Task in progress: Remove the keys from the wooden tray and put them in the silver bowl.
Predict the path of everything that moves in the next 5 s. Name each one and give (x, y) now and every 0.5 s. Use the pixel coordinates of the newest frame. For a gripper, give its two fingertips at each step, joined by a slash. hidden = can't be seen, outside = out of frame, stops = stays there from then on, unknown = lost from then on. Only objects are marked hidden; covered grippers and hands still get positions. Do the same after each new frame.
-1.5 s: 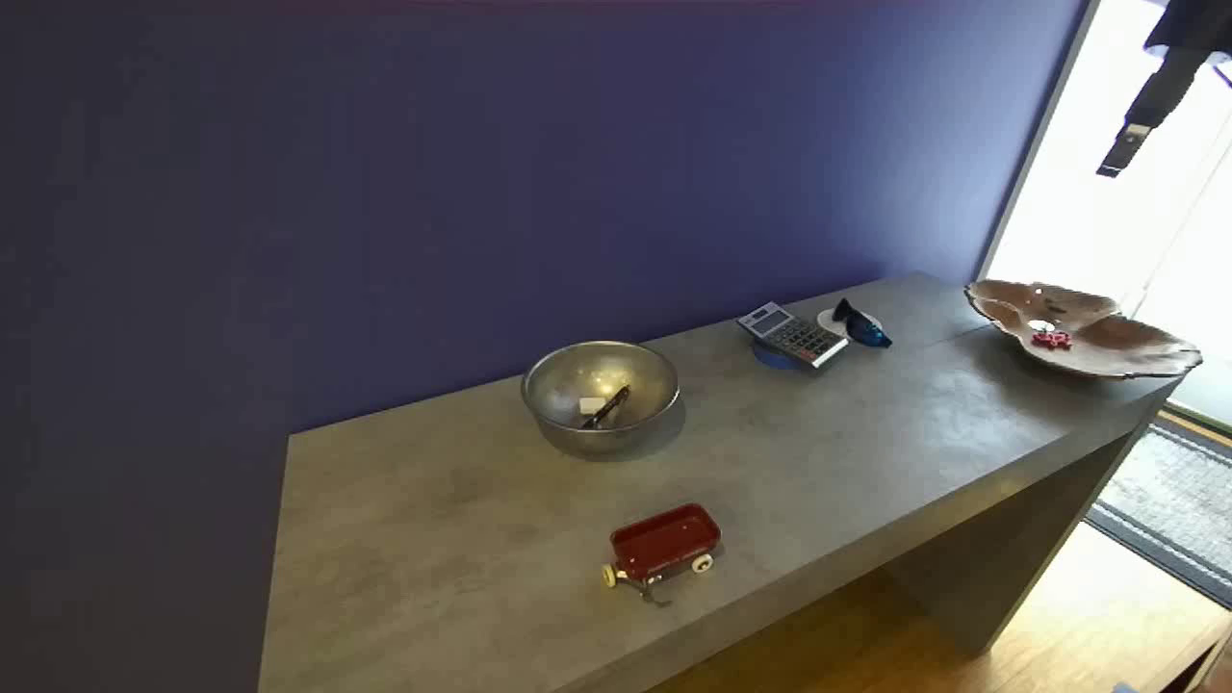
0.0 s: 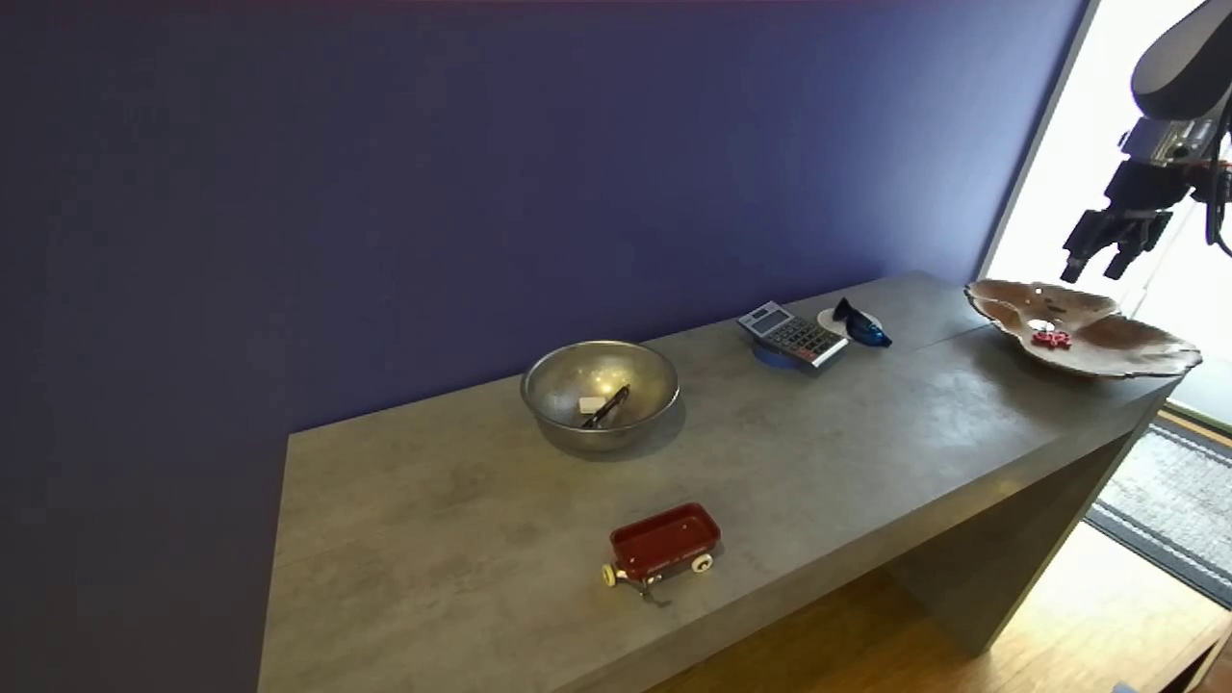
keys with red keychain and white tag: (1049, 335) (1049, 335) (1049, 335) (1049, 335) (1049, 335) (1072, 322) (1099, 308) (1112, 299) (1071, 310) (1036, 326) (1031, 346)
gripper: (1109, 278)/(1069, 282) (1090, 308)/(1047, 314) (1081, 320)/(1040, 326) (1083, 319)/(1053, 322) (1063, 329)/(1053, 330) (1057, 328)/(1056, 328) (1106, 282)/(1105, 282) (1138, 283)/(1139, 283) (1133, 283)/(1133, 283) (1050, 305)/(1052, 306) (1049, 323)/(1052, 324)

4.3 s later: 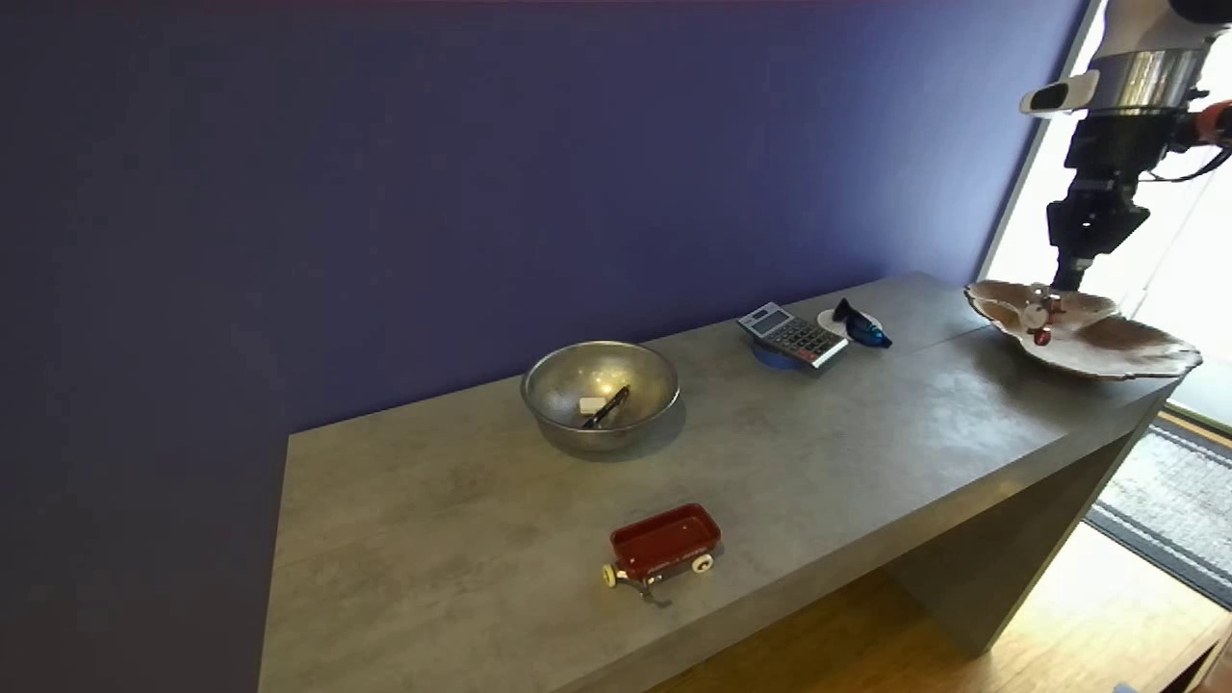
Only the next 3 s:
keys with red keychain and white tag: (1038, 320) (1032, 339) (1009, 354) (864, 337) (741, 325) (675, 324) (635, 323)
gripper: (1064, 288)/(1065, 289) (1051, 329)/(1054, 330) (1037, 321)/(1040, 322) (866, 294)/(868, 295) (768, 287)/(770, 289) (710, 281)/(712, 283) (622, 315)/(622, 317)

